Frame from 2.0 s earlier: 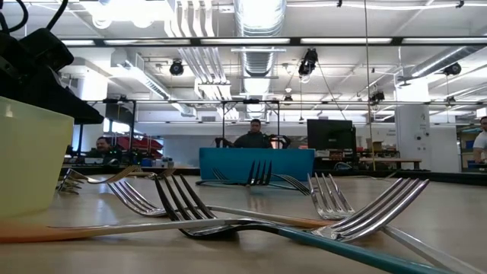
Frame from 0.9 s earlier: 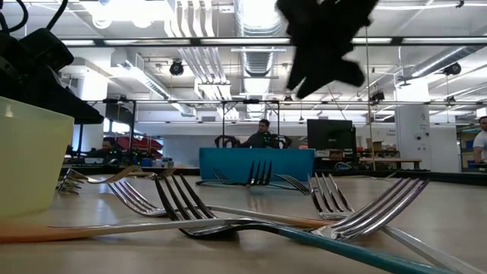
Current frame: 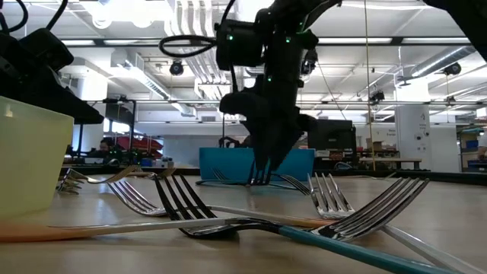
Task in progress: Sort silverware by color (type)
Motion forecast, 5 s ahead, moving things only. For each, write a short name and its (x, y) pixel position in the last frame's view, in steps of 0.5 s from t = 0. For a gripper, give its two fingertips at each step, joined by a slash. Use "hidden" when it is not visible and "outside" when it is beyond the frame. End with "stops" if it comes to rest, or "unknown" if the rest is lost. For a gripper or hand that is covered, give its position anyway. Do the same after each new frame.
black fork with teal handle: (255, 183) (255, 183) (257, 183) (257, 164) (335, 91) (434, 6) hidden hidden hidden hidden hidden
robot's right gripper: (263, 165)/(274, 166) (260, 174)/(270, 175) (267, 203)/(273, 202) (260, 177)/(261, 177) (289, 77)/(290, 77) outside outside outside outside (417, 105)/(414, 108) (260, 97)/(265, 101)

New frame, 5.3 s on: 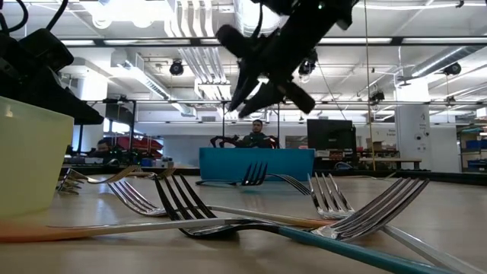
black fork with teal handle: (236, 181) (236, 181) (236, 181) (236, 182) (241, 181) (244, 181) (250, 180) (238, 152) (237, 122) (269, 73) (368, 22)
robot's right gripper: (233, 108)/(240, 112) (233, 149)/(247, 157) (232, 182)/(243, 187) (239, 186)/(246, 189) (243, 185)/(250, 188) (243, 179)/(250, 181) (249, 182)/(250, 182) (229, 154)/(229, 154) (227, 115)/(227, 115) (242, 82)/(242, 82) outside

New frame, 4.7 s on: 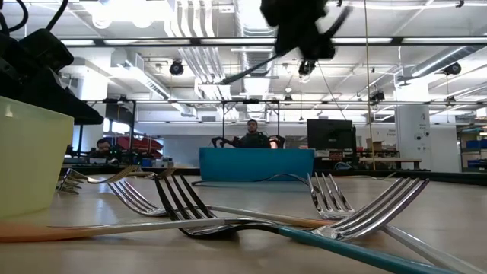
black fork with teal handle: (285, 52) (422, 2) hidden hidden hidden hidden hidden hidden hidden hidden hidden
robot's right gripper: (278, 51)/(278, 51) outside outside outside outside outside (376, 10)/(376, 12) (224, 59)/(225, 60) (222, 119)/(223, 120) (233, 145)/(235, 146) (260, 154)/(262, 155)

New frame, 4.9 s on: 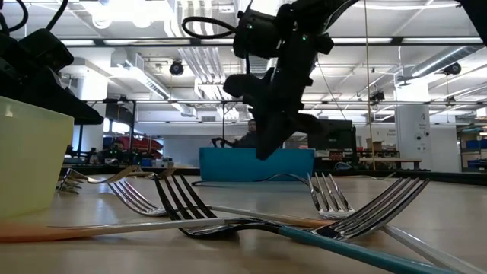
black fork with teal handle: (257, 180) (257, 180) (257, 180) (262, 180) (269, 146) (318, 79) (415, 47) hidden hidden hidden hidden
robot's right gripper: (260, 155)/(262, 155) (257, 151)/(266, 156) (258, 180)/(273, 188) (271, 191)/(273, 192) (270, 148)/(271, 149) (315, 74)/(316, 75) (474, 28)/(473, 28) outside outside (479, 15)/(474, 26) (386, 103)/(391, 106)

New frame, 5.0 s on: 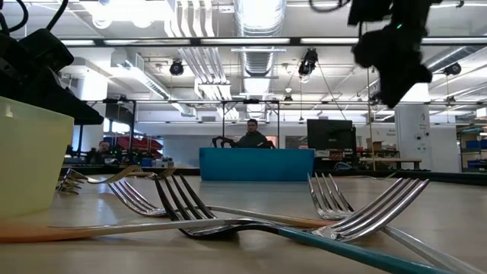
gold fork with pale handle: (365, 177) (365, 177) (365, 177) (365, 177) (365, 177) (360, 172) (336, 150) (311, 127) hidden hidden hidden
robot's right gripper: (386, 103)/(391, 106) (346, 136)/(355, 139) (351, 153)/(360, 154) (358, 169)/(365, 169) (357, 180)/(362, 180) (360, 181)/(361, 181) (355, 159)/(355, 159) (325, 131)/(325, 131) (259, 120)/(259, 120) (264, 126)/(268, 130) (301, 75)/(303, 83)

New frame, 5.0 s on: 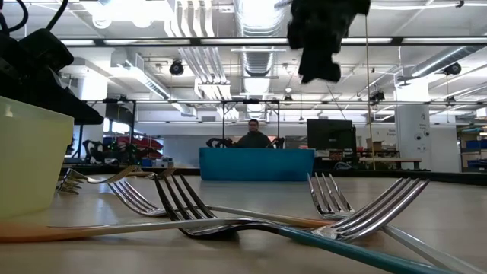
gold fork: (80, 178) (80, 178) (80, 178) (80, 178) (80, 178) (80, 178) (80, 178) (80, 178) (80, 178) (83, 174) (91, 163)
silver fork: (42, 186) (42, 186) (42, 186) (42, 186) (42, 186) (42, 186) (42, 186) (42, 186) (42, 186) (52, 186) (73, 186)
robot's left gripper: (103, 123)/(99, 120) (103, 123)/(99, 120) (112, 104)/(109, 99) outside (121, 7)/outside outside (61, 59)/(58, 53) (47, 135)/(38, 133) (56, 172)/(50, 174) (59, 194)/(53, 196) (73, 170)/(72, 170)
robot's right gripper: (301, 75)/(303, 83) (350, 29)/(352, 36) (354, 10)/(355, 19) (338, 22)/(340, 28) (338, 25)/(340, 30) (348, 27)/(351, 34) (387, 61)/(390, 66) stops

